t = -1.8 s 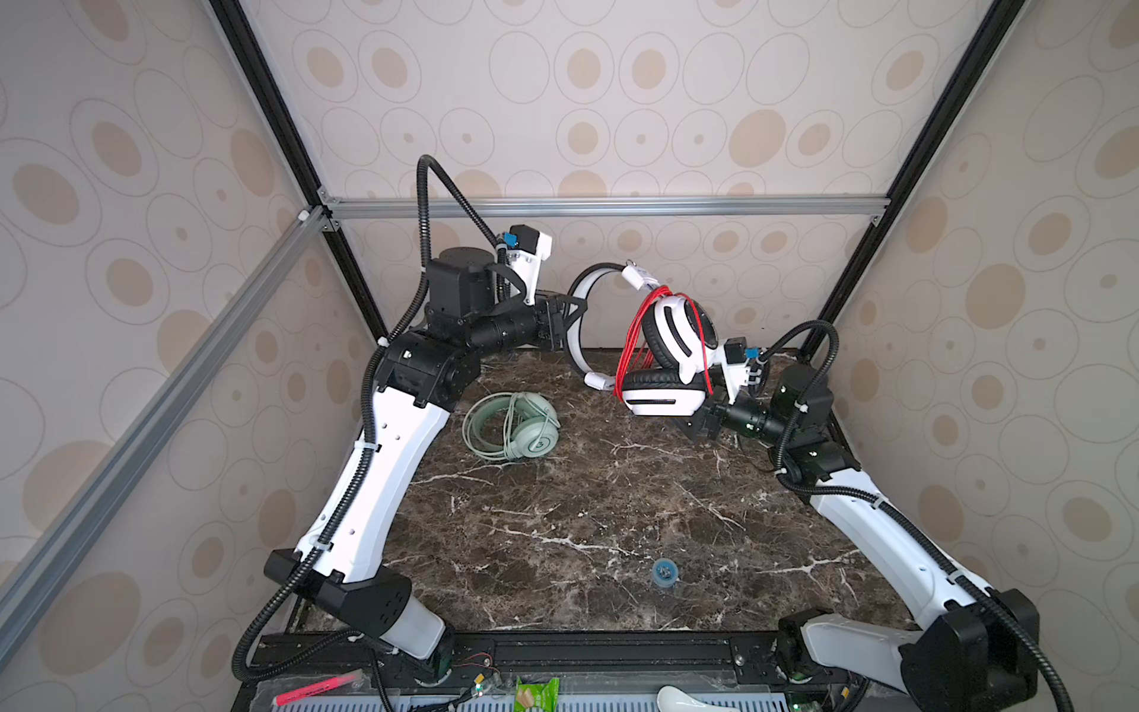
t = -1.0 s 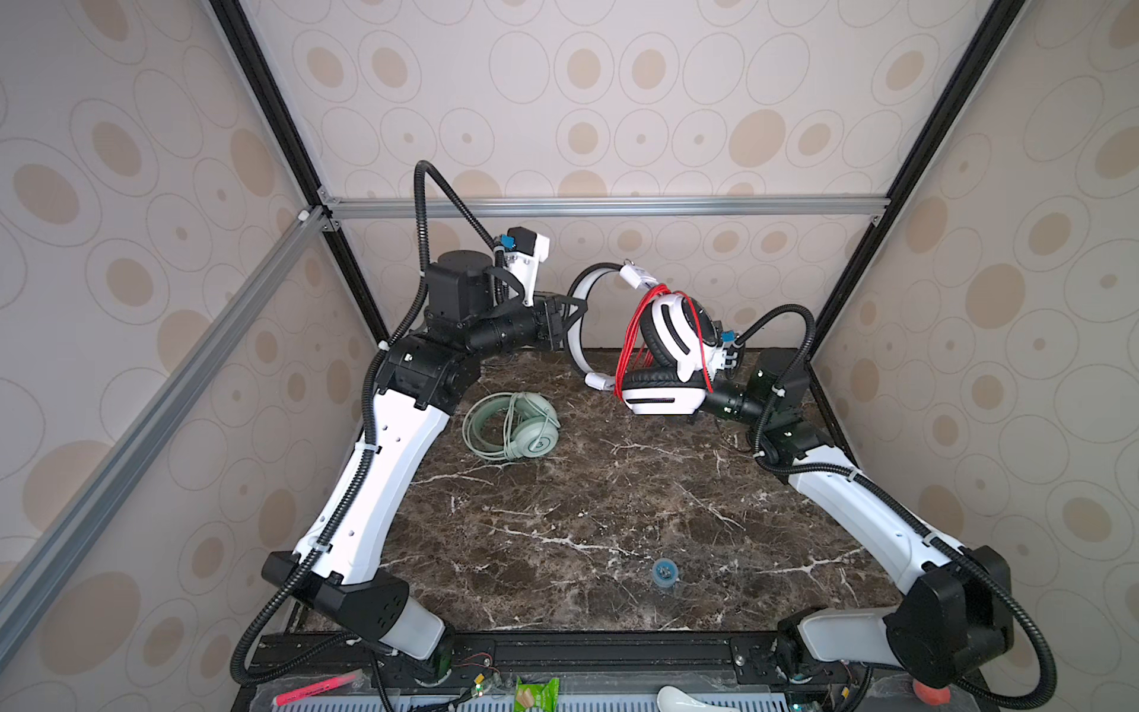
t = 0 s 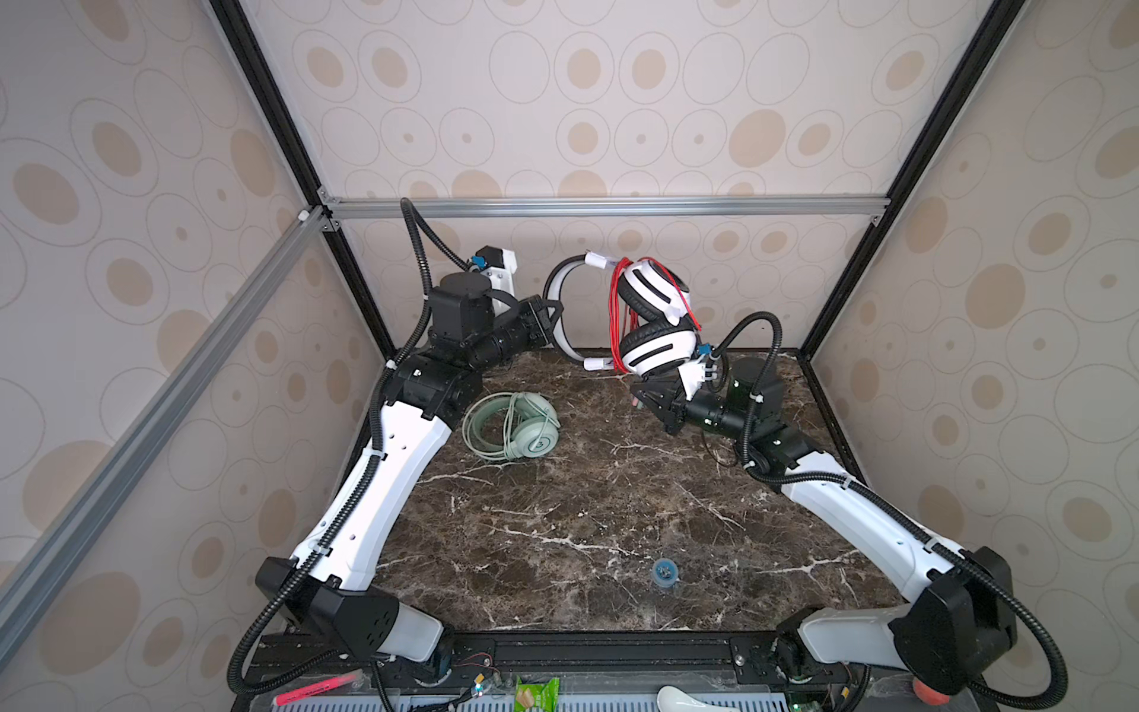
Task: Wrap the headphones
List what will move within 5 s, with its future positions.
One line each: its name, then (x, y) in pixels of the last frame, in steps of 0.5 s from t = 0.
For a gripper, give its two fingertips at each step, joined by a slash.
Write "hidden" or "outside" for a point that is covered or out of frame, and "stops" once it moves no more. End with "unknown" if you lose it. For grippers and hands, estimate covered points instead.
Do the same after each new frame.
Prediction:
white and black headphones with red cable: (628, 317) (612, 320) (618, 335) (625, 360) (630, 406) (638, 421) (643, 433) (643, 438) (644, 446) stops
robot's left gripper: (558, 306)/(559, 306) (541, 331)/(542, 330) (548, 339)/(549, 339) (554, 354)/(556, 353) (563, 389)/(564, 389) (585, 404)/(585, 404) (589, 409)/(590, 409) (591, 418)/(592, 418) (592, 420)/(593, 420) stops
robot's right gripper: (631, 389)/(632, 388) (629, 409)/(630, 408) (617, 421)/(618, 420) (613, 411)/(614, 410) (617, 432)/(618, 431) (629, 443)/(629, 442) (620, 441)/(621, 440) (614, 449)/(615, 448) (602, 455)/(602, 453) (599, 452)/(599, 450) (610, 456)/(609, 454)

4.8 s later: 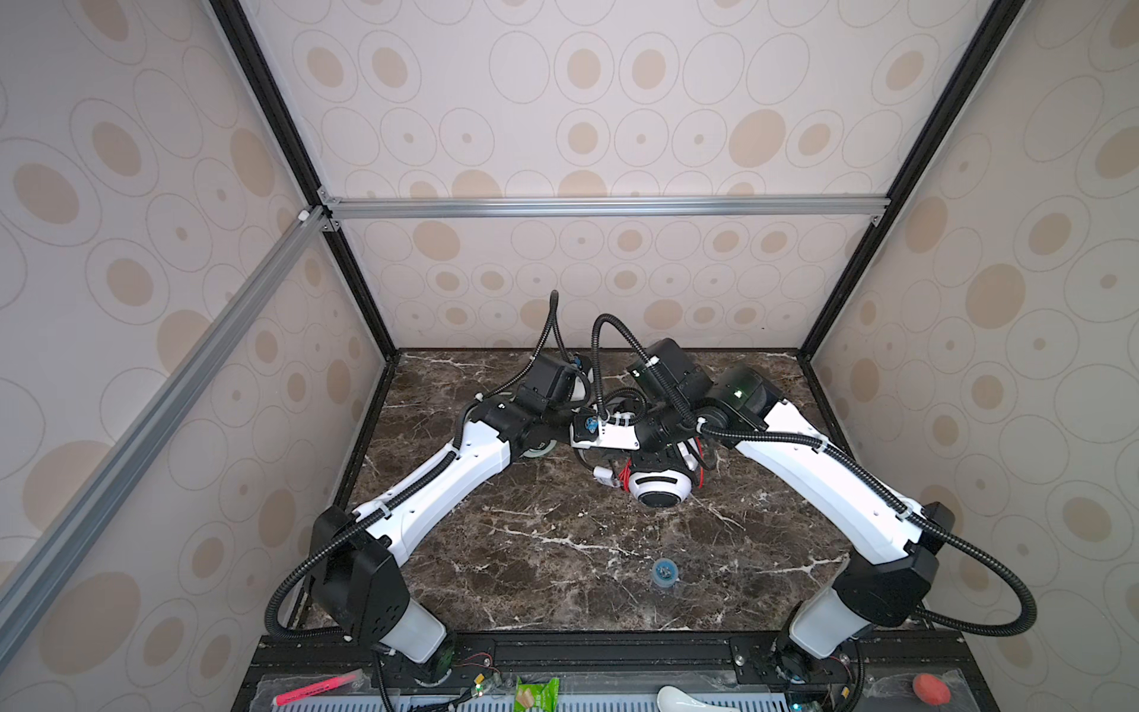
white and black headphones with red cable: (646, 454) (645, 453) (644, 453) (643, 452) (638, 454) (634, 457) (630, 459) (634, 444) (634, 434) (628, 433) (621, 433)
robot's left gripper: (593, 424)/(594, 424) (595, 427)/(595, 427) (595, 423)/(596, 423) (591, 420)/(592, 420) (586, 419)/(587, 419) (581, 422)/(582, 422) (575, 423)/(576, 423) (578, 418)/(579, 418) (581, 417)/(582, 417) (580, 417)/(581, 417) (574, 406)/(592, 404)
robot's right gripper: (603, 453)/(603, 452) (618, 455)/(618, 453) (627, 453)/(627, 451) (632, 451)/(633, 448) (636, 444)/(638, 436) (633, 444)/(638, 426) (637, 440)/(645, 417) (669, 411)/(695, 387) (690, 421)/(724, 402) (695, 426)/(733, 411) (701, 424)/(740, 410)

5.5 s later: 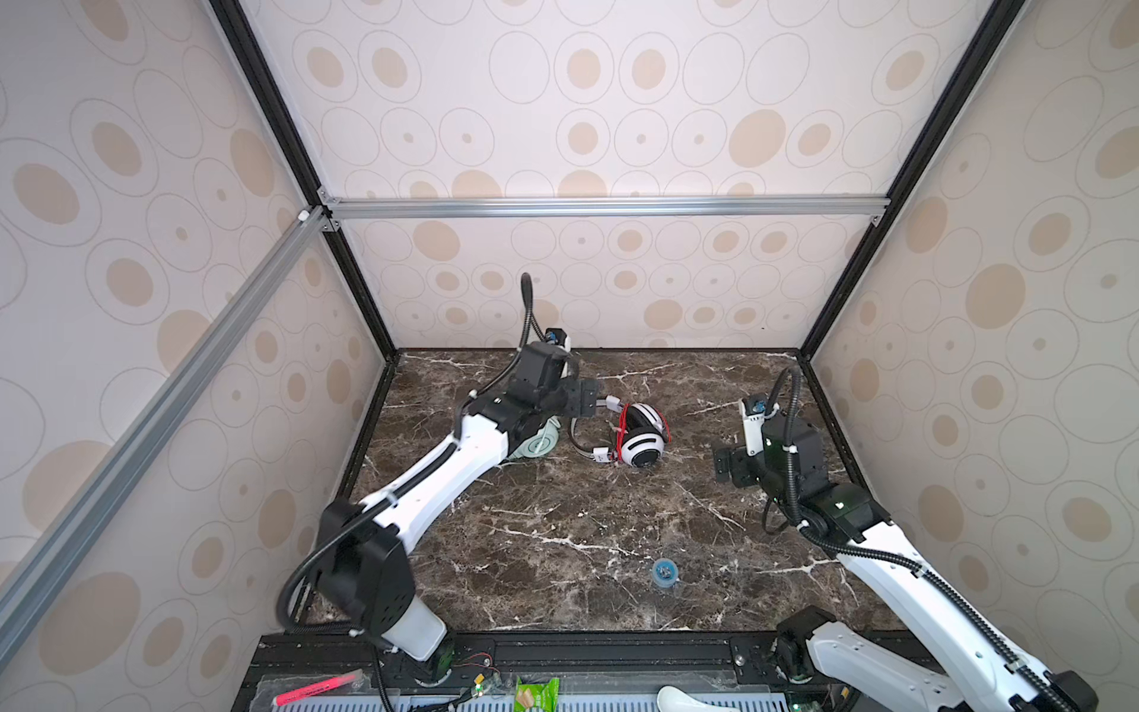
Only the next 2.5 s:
robot's left gripper: (551, 386)/(595, 387) (450, 461)/(496, 453) (413, 470)/(458, 457) (418, 452)/(462, 441) stops
robot's right gripper: (715, 445)/(765, 434) (750, 463)/(799, 469) (734, 453)/(777, 456) (724, 443)/(765, 444) stops

